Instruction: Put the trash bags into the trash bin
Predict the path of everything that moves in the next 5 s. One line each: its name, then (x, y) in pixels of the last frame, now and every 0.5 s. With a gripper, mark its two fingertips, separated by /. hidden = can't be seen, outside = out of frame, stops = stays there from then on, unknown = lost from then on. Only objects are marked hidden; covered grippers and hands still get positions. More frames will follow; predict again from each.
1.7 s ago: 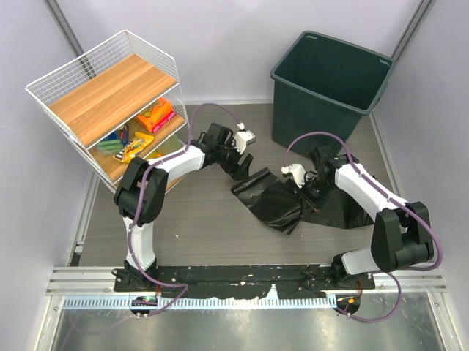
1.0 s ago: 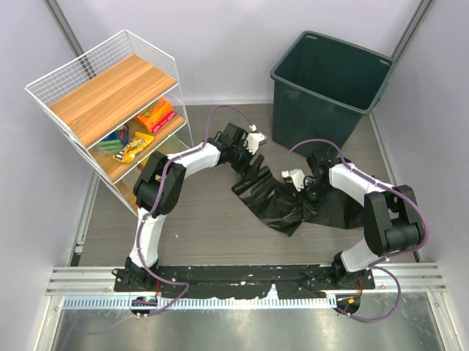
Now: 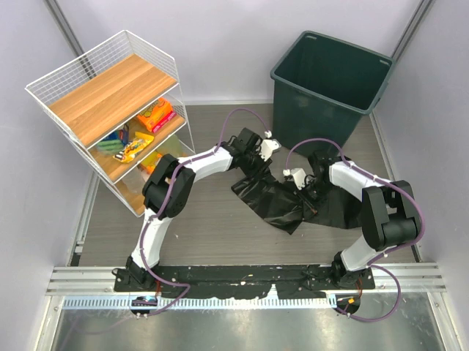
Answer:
roll of black trash bags: (251, 182) (247, 182) (243, 183) (240, 183) (232, 174) (225, 165) (217, 156) (185, 127) (150, 98) (118, 91) (102, 89)
unrolled black trash bag: (315, 206) (312, 206) (308, 206) (305, 206) (308, 207) (311, 208) (313, 208) (314, 208) (314, 208) (313, 208) (309, 208)
robot's left gripper: (257, 174)/(260, 178) (253, 180)/(254, 181) (248, 175)/(249, 176) (249, 175)/(250, 177) (248, 173)/(249, 175) (232, 163)/(234, 164) (220, 146)/(222, 147) (199, 119)/(201, 120) (147, 74)/(151, 76) (114, 65)/(118, 66) (104, 71)/(108, 72)
robot's right gripper: (306, 218)/(307, 218) (304, 217)/(305, 215) (283, 197)/(291, 187) (267, 198)/(273, 188) (263, 197)/(263, 196) (265, 199)/(265, 199) (274, 208)/(274, 208) (277, 203)/(277, 203) stops

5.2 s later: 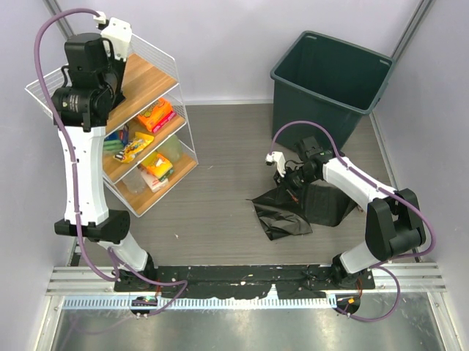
roll of black trash bags: (101, 89) hidden hidden hidden (86, 88) stops
unrolled black trash bag: (308, 207) (303, 205) (293, 202) (281, 197) (290, 199) (291, 199) (292, 199) (292, 199) (292, 197) (284, 194) (270, 192)
robot's left gripper: (106, 73)/(111, 75) (98, 74)/(125, 83) (106, 75)/(139, 88) (128, 93)/(160, 110) (143, 101)/(171, 120) (185, 132)/(205, 156) (202, 152)/(218, 177) (205, 156)/(220, 181) (206, 157)/(221, 181) (213, 157)/(228, 181) (241, 146)/(253, 169)
robot's right gripper: (277, 203)/(277, 203) (277, 198)/(277, 198) (263, 187)/(263, 187) (229, 180)/(231, 175) (239, 181)/(246, 163) (301, 189)/(315, 175) (331, 210)/(348, 198) (328, 209)/(342, 199) (333, 203)/(333, 203) (325, 182)/(325, 182) (296, 180)/(296, 180)

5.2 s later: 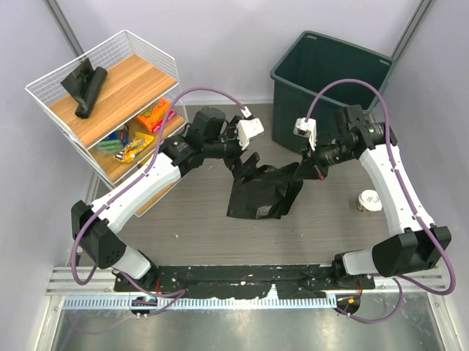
unrolled black trash bag: (265, 192) (265, 195) (268, 195) (272, 195) (277, 195) (273, 194) (268, 192) (263, 190) stops
robot's left gripper: (247, 145)/(258, 170) (259, 165)/(263, 190) (261, 171)/(262, 193) (267, 189)/(267, 189) (244, 184)/(245, 189) (207, 175)/(216, 190) (205, 176)/(214, 191) (215, 166)/(225, 180) (230, 159)/(235, 175) (243, 179)/(243, 180) (248, 182)/(248, 182)
robot's right gripper: (294, 178)/(294, 178) (294, 180)/(294, 180) (294, 180)/(294, 180) (291, 177)/(291, 177) (276, 191)/(284, 181) (258, 199)/(266, 186) (262, 191)/(263, 189) (252, 174)/(252, 174) (252, 173)/(252, 173) (252, 174)/(252, 174) (255, 175)/(256, 169)

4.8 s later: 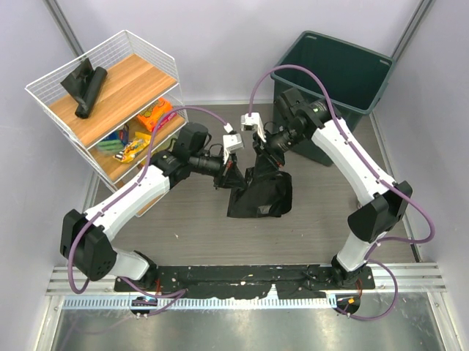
unrolled black trash bag: (261, 192) (261, 187) (261, 182) (261, 180) (260, 181) (260, 180) (257, 176) (258, 177) (259, 178) (261, 178) (263, 174)
robot's left gripper: (247, 185)/(247, 186) (246, 154)/(247, 155) (244, 149)/(244, 149) (247, 148)/(248, 148) (250, 150)/(250, 151) (245, 149)/(245, 149) (234, 151)/(234, 151) (230, 156)/(235, 163) (238, 139)/(251, 158) (261, 141)/(277, 154) (258, 140)/(262, 143)
robot's right gripper: (255, 176)/(255, 173) (258, 160)/(263, 148) (256, 157)/(262, 145) (249, 162)/(256, 151) (248, 159)/(250, 155) (254, 158)/(254, 158) (274, 150)/(274, 150) (286, 143)/(286, 143) (285, 148)/(285, 148) (284, 153)/(284, 153) (291, 154)/(291, 154)

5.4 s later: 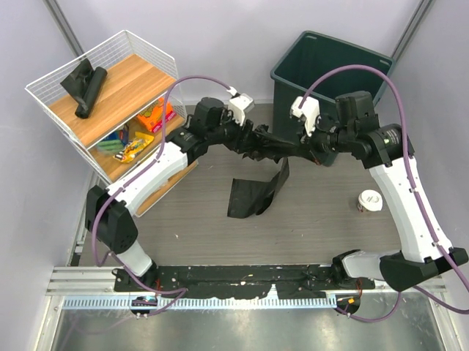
unrolled black trash bag: (264, 170) (262, 169) (265, 171) (265, 172) (265, 167) (265, 163) (270, 167) (275, 173) (276, 176) (270, 166) (260, 157)
robot's left gripper: (245, 135)/(254, 143) (243, 140)/(243, 140) (241, 142)/(241, 142) (247, 150)/(248, 150) (245, 154)/(246, 155) (241, 155)/(241, 156) (227, 153)/(230, 158) (238, 135)/(249, 157) (259, 145)/(270, 162) (254, 123)/(255, 123) (241, 101)/(241, 101)
robot's right gripper: (296, 152)/(296, 152) (301, 150)/(301, 150) (293, 158)/(300, 148) (274, 152)/(283, 138) (271, 145)/(271, 145) (293, 133)/(293, 133) (312, 126)/(312, 126) (305, 129)/(305, 129) (303, 131)/(303, 131) (312, 131)/(312, 131) (298, 132)/(310, 122)

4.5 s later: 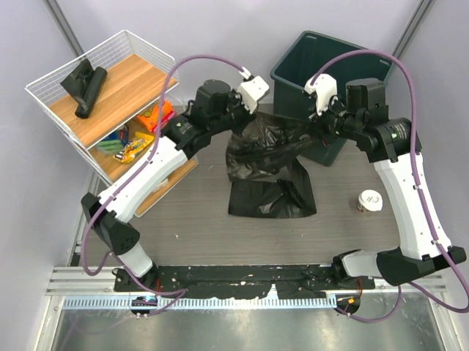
unrolled black trash bag: (270, 165) (259, 156) (260, 159) (267, 168) (267, 168) (267, 169) (266, 169) (268, 162) (269, 161) (271, 160) (269, 157)
robot's left gripper: (253, 116)/(253, 116) (241, 101)/(241, 101) (246, 108)/(247, 108) (260, 118)/(260, 118) (254, 117)/(254, 117) (257, 123)/(257, 123) (260, 126)/(260, 126) (238, 117)/(257, 140) (239, 145)/(242, 177) (253, 165)/(253, 181) (236, 176)/(236, 176)
robot's right gripper: (313, 129)/(313, 129) (295, 133)/(306, 122) (283, 137)/(297, 123) (264, 133)/(266, 131) (268, 134)/(280, 118) (260, 139)/(273, 122) (258, 141)/(260, 139) (268, 131)/(268, 131) (274, 132)/(274, 132) (275, 131)/(275, 131) (296, 122)/(296, 122)

